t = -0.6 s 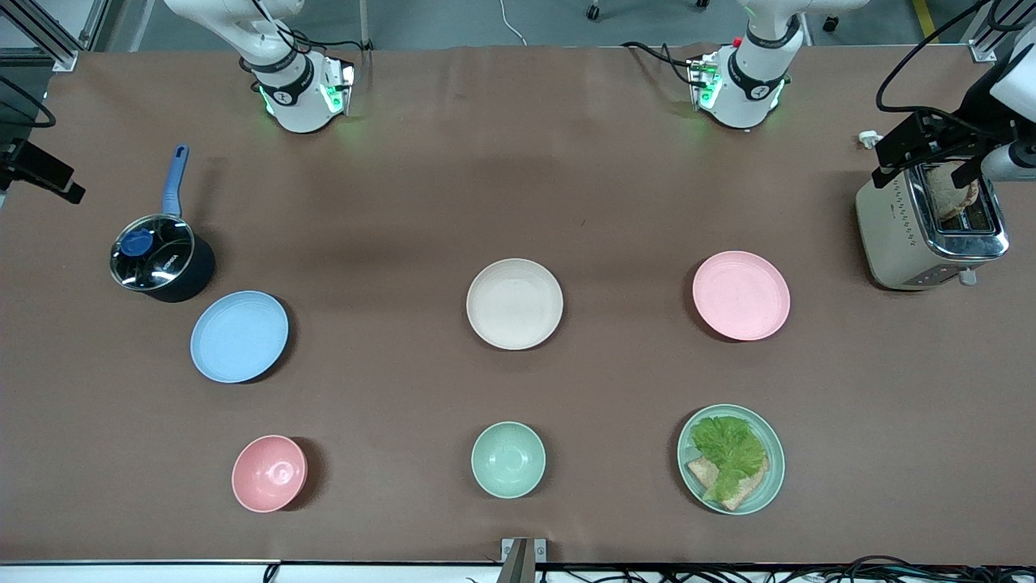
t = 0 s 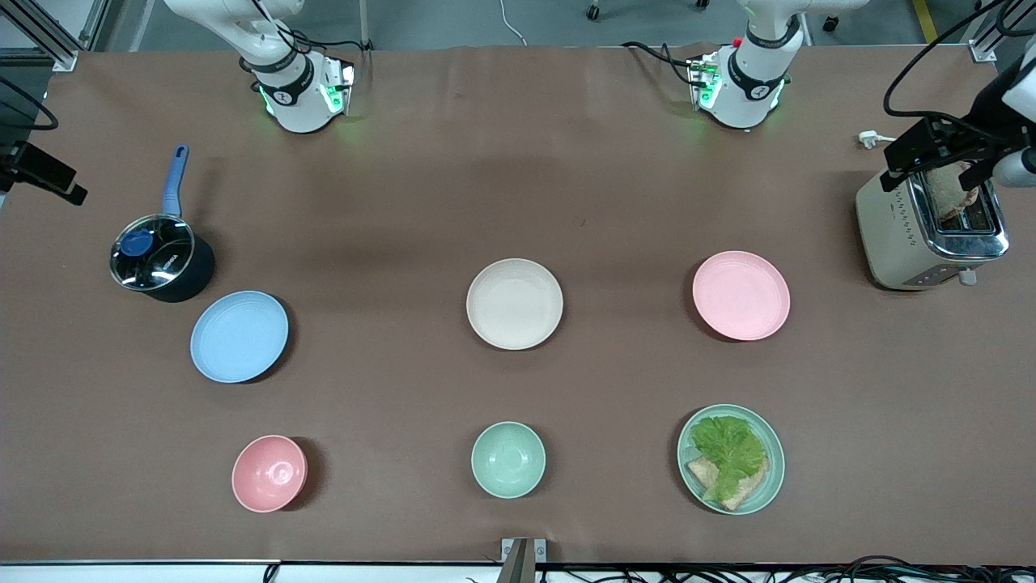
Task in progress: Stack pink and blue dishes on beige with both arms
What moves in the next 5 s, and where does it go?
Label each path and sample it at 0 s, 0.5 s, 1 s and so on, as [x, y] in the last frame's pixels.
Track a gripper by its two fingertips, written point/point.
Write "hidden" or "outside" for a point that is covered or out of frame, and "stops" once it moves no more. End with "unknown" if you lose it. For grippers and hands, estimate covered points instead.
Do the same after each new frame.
pink plate: [741, 295] [741, 295] [741, 295] [741, 295] [735, 294] [690, 292] [646, 290] [592, 292] [527, 301] [516, 301] [516, 301]
blue plate: [240, 337] [240, 337] [240, 337] [240, 337] [239, 337] [237, 339] [235, 341] [260, 329] [345, 294] [424, 291] [461, 291]
robot's left gripper: [886, 186]/[958, 186] [897, 236]/[954, 234] [823, 287]/[866, 292] [777, 295]/[812, 302] [765, 298]/[790, 304] [779, 307]/[781, 307] [765, 310]/[767, 310] [628, 289]/[630, 289] [566, 290]/[569, 290] [554, 291]/[563, 291] [603, 315]/[646, 312]
robot's right gripper: [15, 186]/[82, 199] [58, 258]/[118, 260] [126, 347]/[169, 337] [172, 352]/[205, 342] [194, 343]/[216, 338] [199, 344]/[201, 344] [170, 340]/[172, 340] [195, 328]/[197, 328] [293, 289]/[296, 290] [377, 286]/[379, 286] [451, 282]/[452, 282]

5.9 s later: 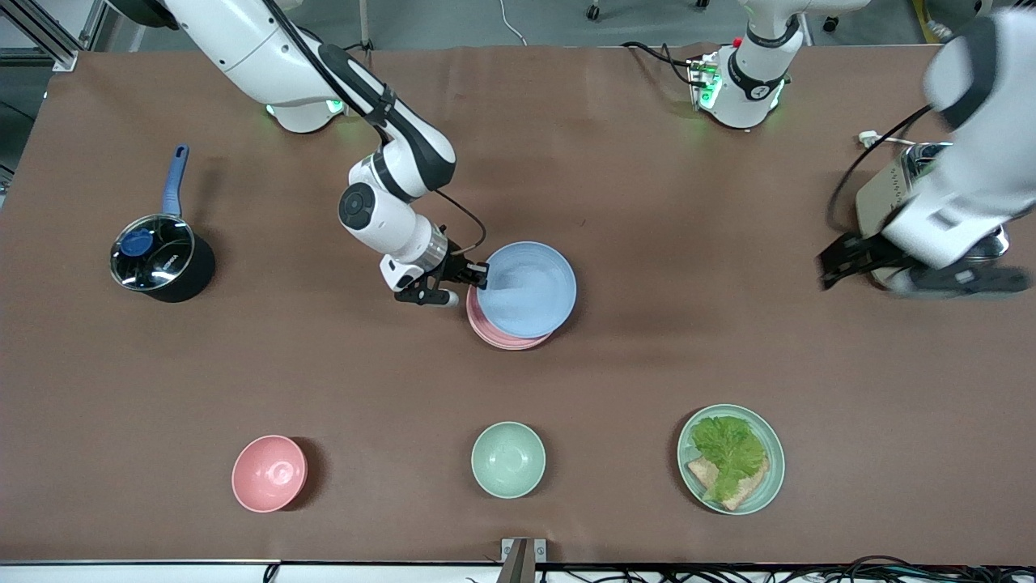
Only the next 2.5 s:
robot's left gripper: [831, 282]/[894, 284] [943, 200]/[1018, 202] [974, 192]/outside [976, 181]/outside [964, 186]/outside [954, 187]/[1030, 185]
robot's right gripper: [482, 285]/[484, 285] [471, 291]/[473, 291] [440, 295]/[468, 296] [256, 290]/[300, 300] [64, 243]/[118, 257] outside/[43, 210]

